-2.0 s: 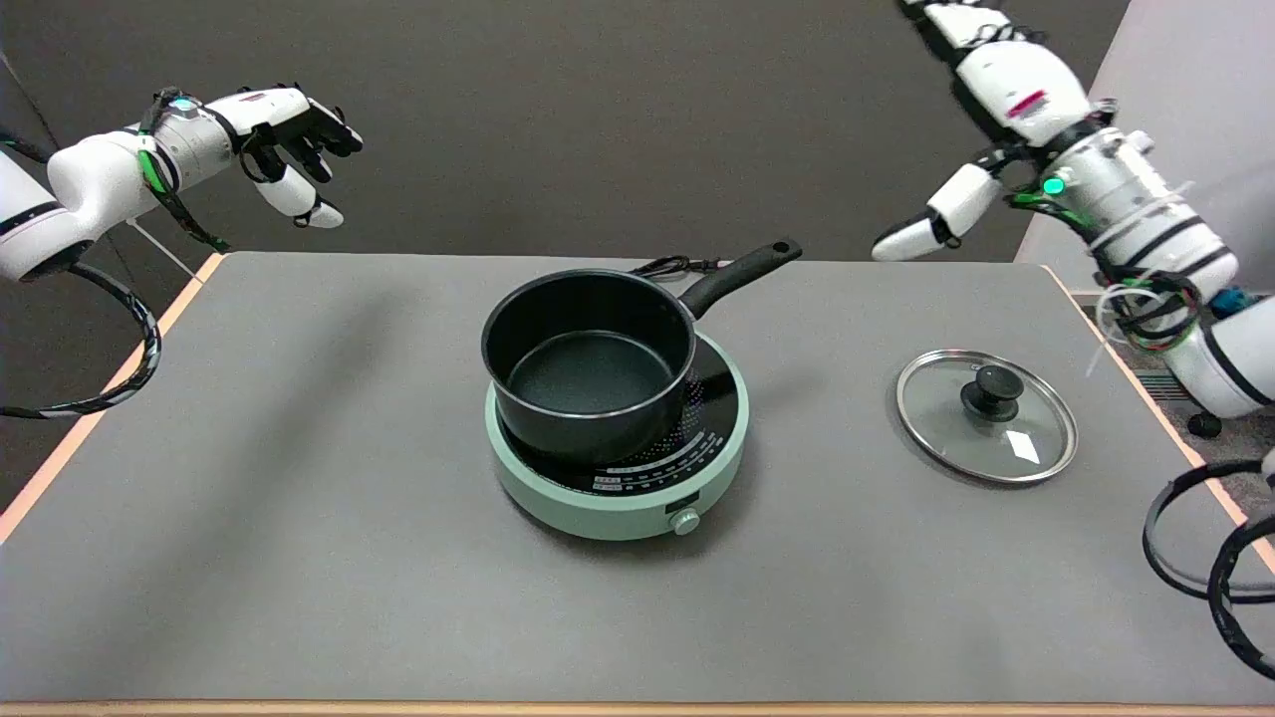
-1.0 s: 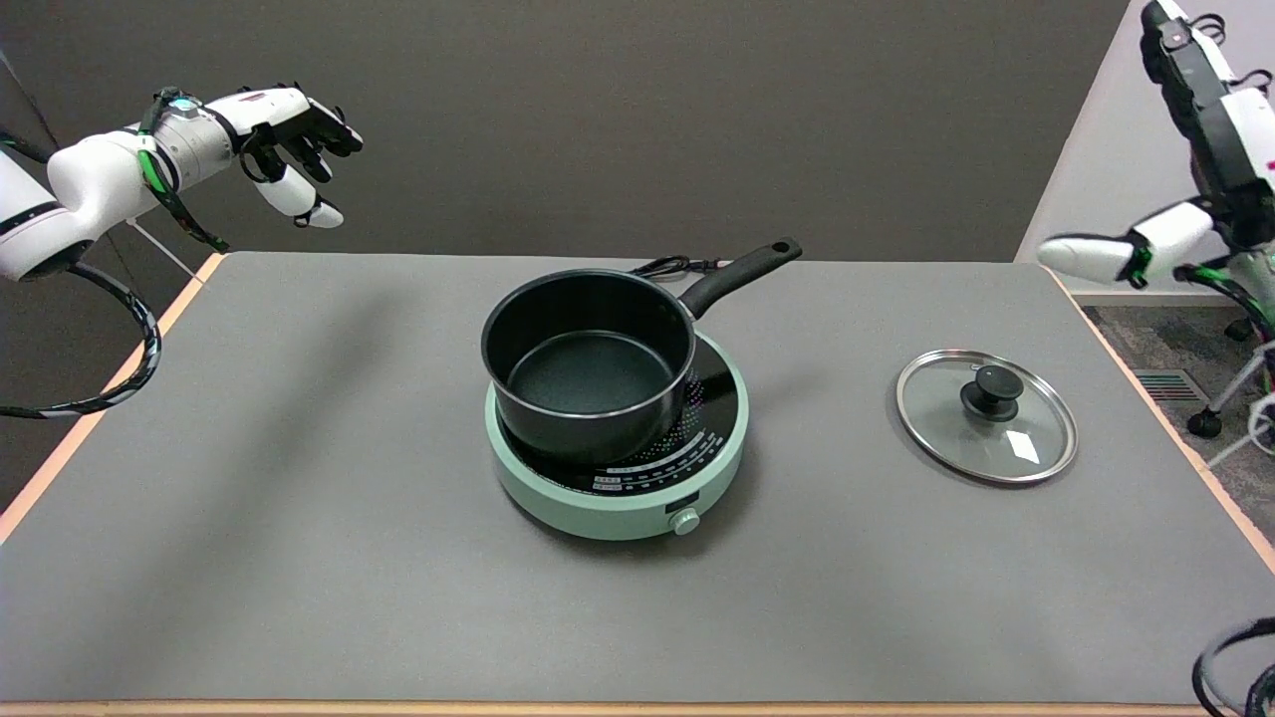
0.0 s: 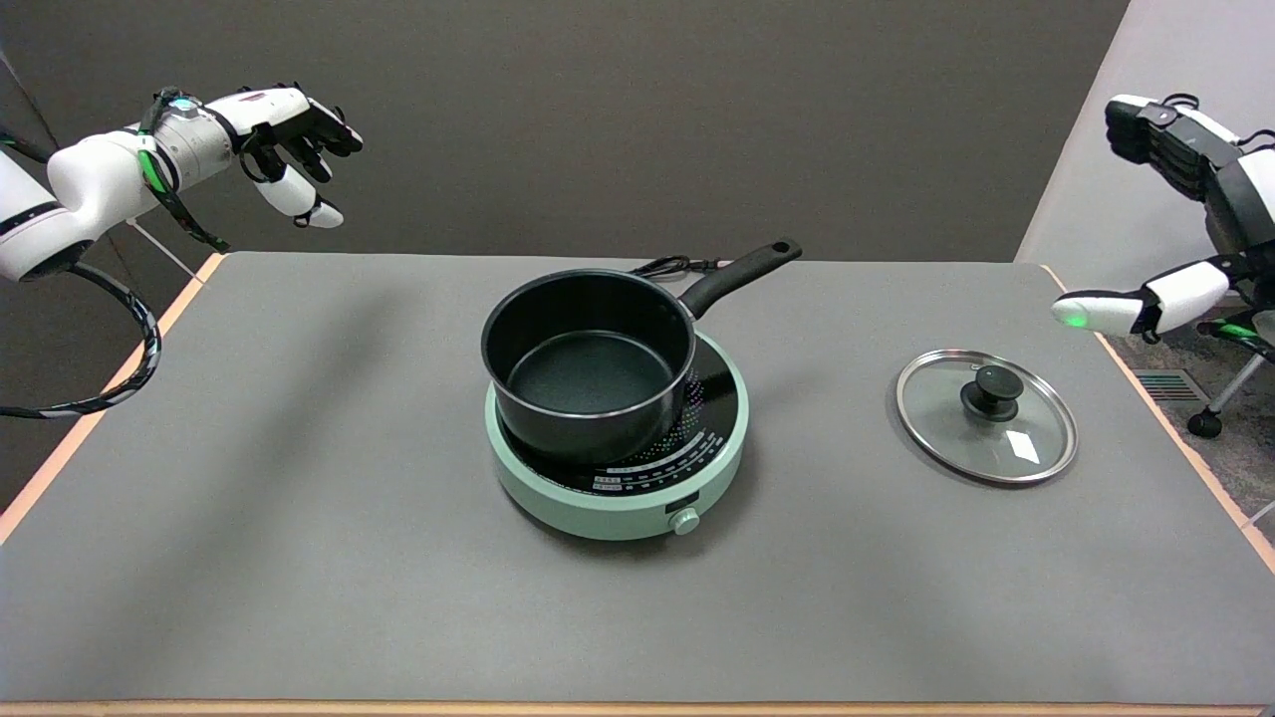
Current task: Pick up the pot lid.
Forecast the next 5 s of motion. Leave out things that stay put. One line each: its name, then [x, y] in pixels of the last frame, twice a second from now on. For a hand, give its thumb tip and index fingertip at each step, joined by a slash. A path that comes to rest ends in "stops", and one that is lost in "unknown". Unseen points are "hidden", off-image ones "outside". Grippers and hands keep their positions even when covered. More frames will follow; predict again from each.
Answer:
right robot hand: [1058, 311]/[1114, 108] [1062, 243]/[1066, 166] [1048, 246]/[1034, 202] [1024, 303]/[1005, 232] [1014, 358]/[986, 281] [1017, 381]/[983, 305] [1004, 389]/[968, 313] [999, 397]/[959, 320] [993, 404]/[955, 329] [991, 409]/[956, 342] [994, 411]/[962, 356]

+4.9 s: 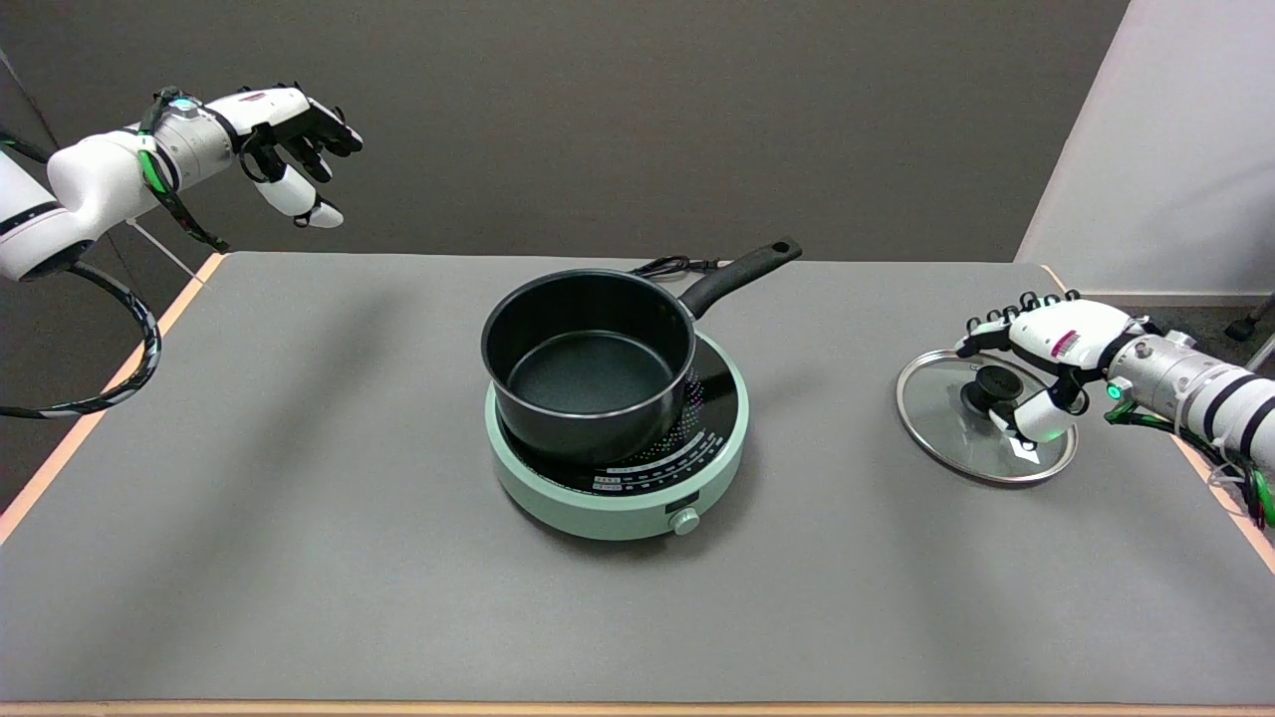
right robot hand: [992, 410]/[960, 353] [1000, 414]/[966, 366] [998, 414]/[968, 372] [979, 408]/[971, 379] [968, 403]/[969, 378] [970, 400]/[963, 373] [975, 400]/[962, 376] [980, 400]/[960, 378] [985, 398]/[970, 377] [990, 396]/[980, 376] [1008, 404]/[989, 381]

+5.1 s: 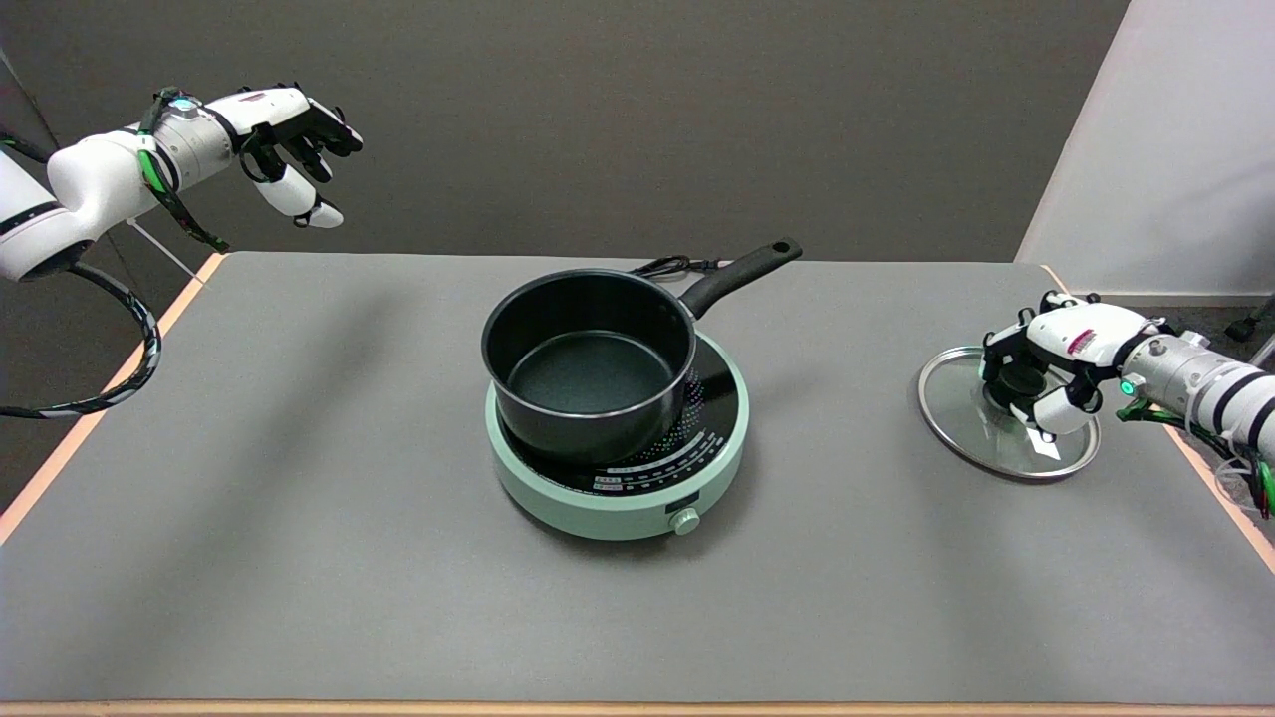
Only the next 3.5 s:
glass pot lid with black knob: [1008, 412] [1010, 410] [1008, 407] [1006, 403] [998, 389] [991, 375] [982, 358] [963, 323]
right robot hand: [1012, 406]/[990, 382] [1016, 406]/[994, 384] [1021, 404]/[992, 378] [1025, 401]/[991, 372] [1014, 390]/[984, 357] [1007, 378]/[979, 343] [1001, 365]/[975, 325] [987, 332]/[969, 284]

